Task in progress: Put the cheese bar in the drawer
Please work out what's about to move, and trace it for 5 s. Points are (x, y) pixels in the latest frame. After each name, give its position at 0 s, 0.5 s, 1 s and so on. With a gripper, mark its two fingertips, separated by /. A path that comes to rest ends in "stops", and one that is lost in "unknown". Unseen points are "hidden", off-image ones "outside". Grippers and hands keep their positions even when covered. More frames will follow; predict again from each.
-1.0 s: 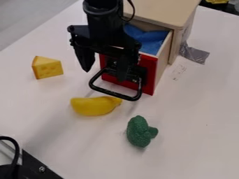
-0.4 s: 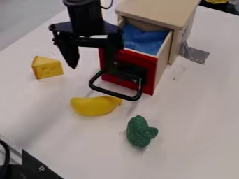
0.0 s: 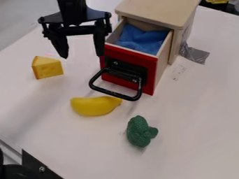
yellow cheese wedge: (47, 68) (47, 68) (47, 68) (47, 68) (47, 68) (47, 68) (47, 68) (47, 69) (48, 53) (77, 33) (126, 13)
black robot gripper: (65, 58)/(100, 56) (63, 54)/(93, 48) (62, 52)/(86, 41) (55, 60)/(76, 47) (48, 69)/(67, 55) (41, 73)/(59, 58) (35, 76)/(50, 62) (34, 78)/(46, 65) (33, 62)/(47, 49) (60, 40)/(79, 28) (106, 15)/(133, 8)

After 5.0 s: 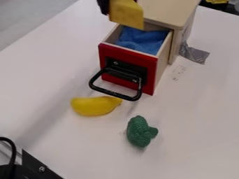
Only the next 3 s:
yellow cheese wedge: (126, 13) (154, 32) (149, 26) (142, 33) (138, 38) (137, 41) (137, 41)
black robot gripper: (106, 15)/(133, 8) (135, 32)/(163, 30) (131, 25)/(158, 23) (124, 23)/(151, 22) (119, 21)/(146, 20) (115, 17)/(145, 17) (108, 6)/(141, 7)

